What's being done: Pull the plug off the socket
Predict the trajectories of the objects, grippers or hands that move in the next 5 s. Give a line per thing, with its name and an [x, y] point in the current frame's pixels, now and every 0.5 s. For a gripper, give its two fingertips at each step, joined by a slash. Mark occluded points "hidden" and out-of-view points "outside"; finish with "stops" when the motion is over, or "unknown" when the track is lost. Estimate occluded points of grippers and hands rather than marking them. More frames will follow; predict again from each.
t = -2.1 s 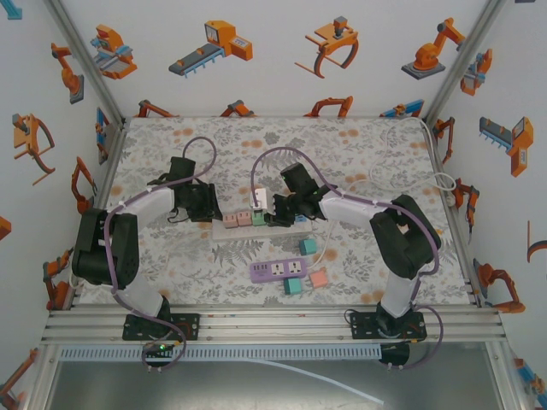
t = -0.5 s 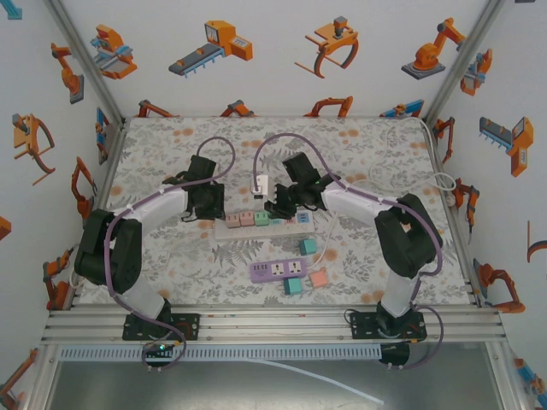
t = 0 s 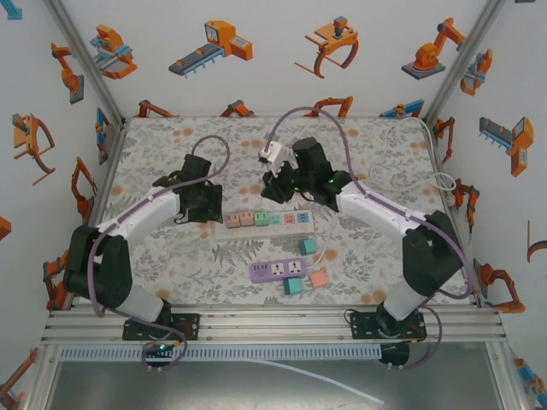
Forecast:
teal cube plug: hidden [296, 213] [288, 244] [282, 248] stops
robot's left gripper: [209, 207]/[222, 206] [202, 184]/[220, 190] [227, 211]/[241, 238] [228, 213]/[241, 241] [227, 212]/[241, 240] [226, 212]/[240, 240] [219, 208]/[237, 234] [211, 198]/[235, 218] [187, 192]/[216, 191] [188, 199]/[212, 191] [197, 205]/[217, 199]
robot's right gripper: [256, 183]/[261, 176] [294, 192]/[302, 194] [287, 225]/[295, 228] [282, 231]/[289, 235] [282, 231]/[293, 236] [287, 229]/[298, 233] [293, 219]/[305, 221] [272, 216]/[286, 202] [255, 214]/[260, 191] [248, 217]/[251, 194] [247, 222]/[250, 202]

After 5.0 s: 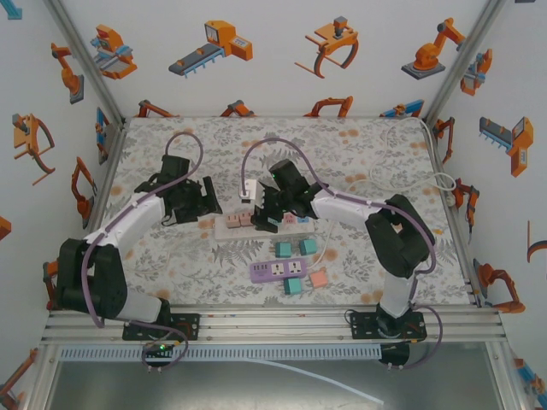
green cube plug: hidden hidden hidden [262, 219] [261, 216] [259, 208] [261, 201] [274, 200] [277, 221] [269, 234] [262, 246]
robot's left gripper: [197, 205]/[217, 199] [208, 212]/[219, 208] [211, 212]/[220, 209] [212, 212]/[221, 209] [212, 211]/[221, 209] [212, 211]/[221, 209] [207, 212]/[217, 210] [199, 194]/[211, 194] [202, 204]/[216, 217] [202, 204]/[223, 227] [208, 210]/[227, 232]
robot's right gripper: [247, 222]/[250, 202] [246, 220]/[248, 207] [245, 217]/[246, 209] [245, 217]/[246, 208] [245, 215]/[246, 207] [244, 210]/[245, 201] [244, 188]/[248, 180] [276, 174]/[284, 174] [282, 203]/[289, 208] [271, 221]/[278, 224] [267, 222]/[274, 226]

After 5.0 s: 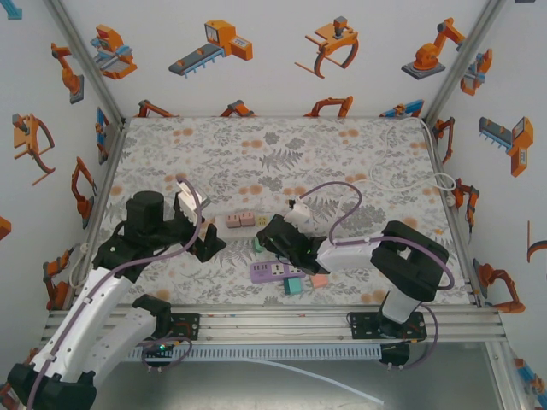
robot's left gripper: [208, 210]/[228, 232] [208, 208]/[228, 230] [208, 208]/[228, 230] [207, 200]/[229, 221] [227, 200]/[238, 228] [242, 201]/[245, 214] [246, 211]/[247, 221] [247, 213]/[248, 221] [247, 213]/[248, 222] [246, 210]/[247, 219] [242, 202]/[244, 212]
robot's right gripper: [267, 222]/[274, 226] [268, 224]/[277, 228] [271, 220]/[281, 224] [258, 206]/[277, 195] [279, 174]/[294, 174] [276, 194]/[290, 198] [270, 201]/[284, 205] stops

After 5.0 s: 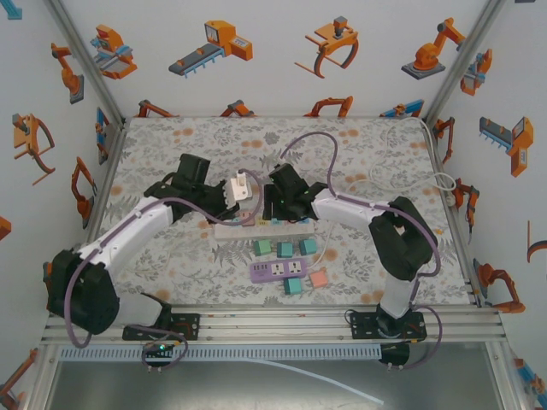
robot's left gripper: [242, 202]/[244, 212] [218, 196]/[226, 199] [216, 231]/[222, 226] [227, 235]/[232, 230] [230, 238]/[236, 233] [230, 240]/[239, 231] [226, 240]/[240, 225] [208, 232]/[229, 220] [188, 217]/[210, 207] [200, 207]/[216, 203] [212, 210]/[226, 205]
robot's right gripper: [267, 204]/[282, 205] [274, 201]/[290, 201] [278, 199]/[295, 200] [279, 199]/[295, 200] [279, 199]/[296, 201] [279, 200]/[296, 201] [280, 199]/[297, 200] [269, 192]/[285, 187] [246, 204]/[253, 188] [240, 215]/[243, 201] [239, 218]/[241, 207]

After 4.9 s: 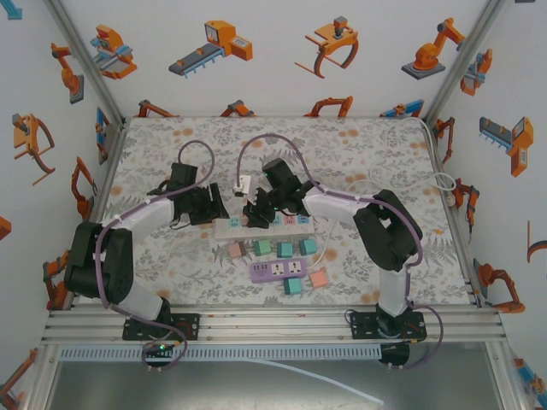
pink cube plug: [247, 219] [247, 219] [247, 219] [244, 213] [243, 212] [251, 232] [269, 279] [272, 292] [268, 289] [263, 283] hidden
robot's left gripper: [211, 208]/[225, 204] [214, 211]/[227, 208] [216, 209]/[229, 208] [216, 209]/[229, 208] [213, 206]/[226, 205] [190, 191]/[209, 192] [188, 215]/[207, 240] [188, 243]/[199, 279] stops
robot's right gripper: [239, 218]/[242, 207] [238, 216]/[240, 208] [238, 216]/[240, 207] [237, 211]/[238, 203] [234, 201]/[237, 193] [242, 214]/[246, 207] [256, 280]/[256, 271] [256, 291]/[256, 283] [253, 289]/[253, 281] [248, 285]/[248, 276] [245, 284]/[245, 273]

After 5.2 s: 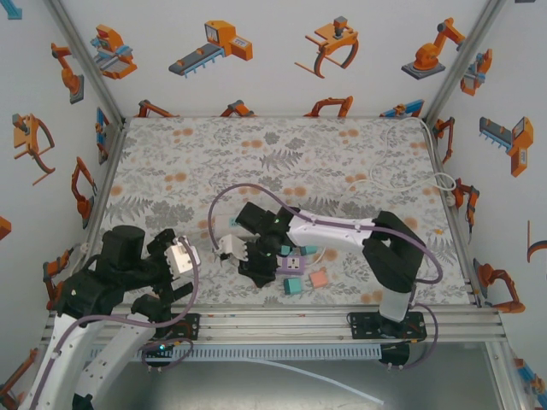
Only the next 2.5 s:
robot's left gripper: [187, 245]/[199, 280] [179, 230]/[202, 259] [143, 220]/[179, 226] [135, 225]/[168, 218] [143, 202]/[172, 196] [147, 196]/[175, 190]
robot's right gripper: [245, 282]/[245, 271] [275, 233]/[283, 218] [358, 197]/[386, 196] [376, 202]/[406, 208] [373, 191]/[402, 197] [373, 191]/[402, 197]

